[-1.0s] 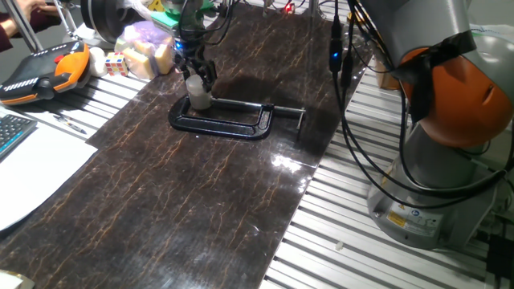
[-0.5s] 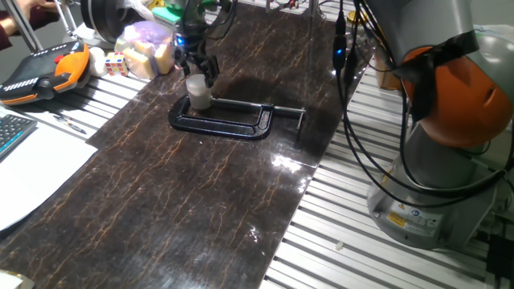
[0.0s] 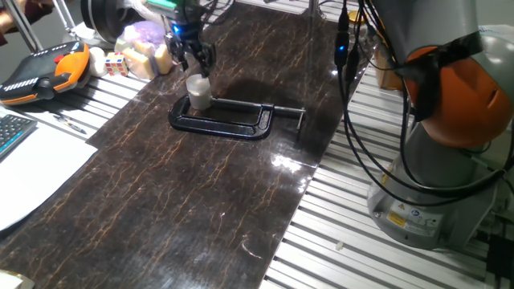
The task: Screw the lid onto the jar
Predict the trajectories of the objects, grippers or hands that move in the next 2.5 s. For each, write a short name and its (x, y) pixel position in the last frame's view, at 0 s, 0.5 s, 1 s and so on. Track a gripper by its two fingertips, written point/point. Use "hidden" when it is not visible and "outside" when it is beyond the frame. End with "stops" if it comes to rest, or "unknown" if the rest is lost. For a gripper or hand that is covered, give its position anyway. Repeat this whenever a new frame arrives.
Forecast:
gripper: (185, 68)/(204, 75) (185, 63)/(195, 65) (191, 60)/(191, 60) stops

